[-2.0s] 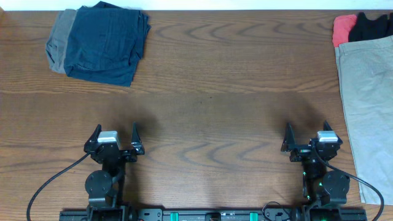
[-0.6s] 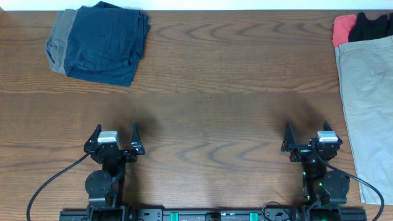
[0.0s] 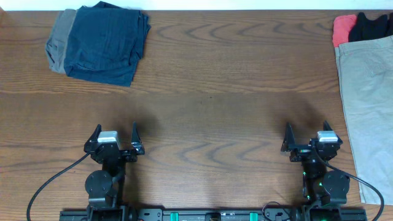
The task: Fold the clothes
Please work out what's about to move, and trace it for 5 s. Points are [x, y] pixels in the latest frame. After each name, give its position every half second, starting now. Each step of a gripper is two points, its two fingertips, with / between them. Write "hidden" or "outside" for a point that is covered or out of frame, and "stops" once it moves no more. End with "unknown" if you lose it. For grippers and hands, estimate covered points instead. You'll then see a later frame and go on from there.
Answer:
robot's right gripper: [289, 123]/[323, 122] [286, 123]/[319, 121] [271, 135]/[279, 124] [281, 115]/[305, 106] [303, 53]/[338, 59] [330, 58]/[361, 59] [337, 77]/[365, 76] [345, 77]/[358, 76] [348, 73]/[358, 73] [352, 71]/[352, 71] [362, 64]/[362, 64]

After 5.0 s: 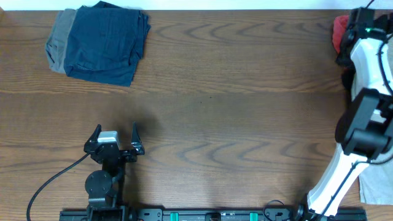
khaki shorts: [378, 118] [330, 103] [269, 98] [251, 100] [241, 102] [241, 102] [241, 100] [245, 93] [248, 86] [251, 80] [251, 80]
robot's right gripper: [362, 64]/[362, 64] [306, 41]/[306, 41] [194, 79]/[199, 77] [202, 99]/[211, 96] [294, 86]/[326, 95] [307, 107]/[332, 122] [304, 117]/[317, 125] [314, 98]/[314, 98] [318, 55]/[333, 63] [287, 62]/[311, 72] [246, 76]/[246, 76]

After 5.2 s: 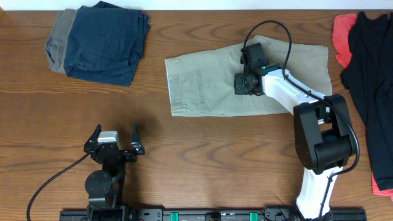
khaki shorts: [251, 80] [247, 82] [226, 105] [226, 108] [225, 109] [225, 111] [225, 115] stops
robot's right gripper: [244, 86]/[244, 86] [237, 91]/[237, 91] [211, 117]/[211, 117] [208, 133]/[208, 133] [190, 111]/[190, 111] [173, 128]/[173, 128] [173, 140]/[173, 140] [178, 154]/[178, 154] [195, 122]/[207, 120] [283, 93]/[315, 101] [296, 93]/[328, 104]

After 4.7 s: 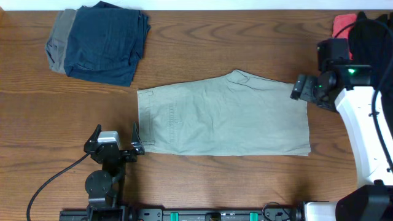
khaki shorts: [225, 117] [225, 117] [225, 117] [225, 117] [225, 117] [225, 117] [225, 117] [225, 117] [225, 117] [218, 116] [198, 116]
robot's left gripper: [103, 121]/[137, 121] [103, 121]/[137, 121] [115, 120]/[146, 123] [154, 127]/[174, 142] [129, 108]/[159, 111] [118, 99]/[149, 95] [120, 111]/[147, 105] [134, 118]/[156, 112] [137, 122]/[158, 116] [156, 125]/[163, 123] [146, 130]/[147, 130]

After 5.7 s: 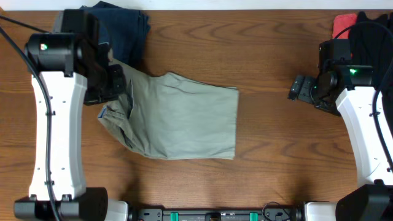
khaki shorts: [170, 115] [182, 119] [192, 122] stops
robot's left gripper: [120, 87]/[121, 87] [172, 97]/[173, 97] [204, 108]/[204, 109] [211, 114]/[212, 115] [207, 119]/[217, 121] [214, 123]/[222, 125] [230, 147]/[231, 147] [236, 142]/[237, 143] [231, 97]/[234, 98] [224, 92]/[233, 94] [230, 88]/[239, 90]

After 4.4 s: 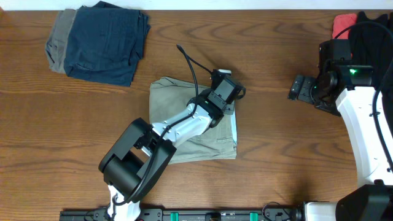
khaki shorts: [192, 122] [192, 122] [192, 122] [192, 122] [194, 121] [200, 121] [186, 102] [156, 53] [131, 40] [120, 39] [118, 44]
robot's left gripper: [225, 91]/[234, 93] [228, 93]/[237, 94] [193, 93]/[224, 96] [129, 105]/[157, 97] [148, 122]/[171, 117] [169, 125]/[180, 123] [160, 91]/[161, 91] [135, 36]/[136, 36] [105, 19]/[106, 18] [86, 17]/[86, 17] [82, 30]/[82, 29]

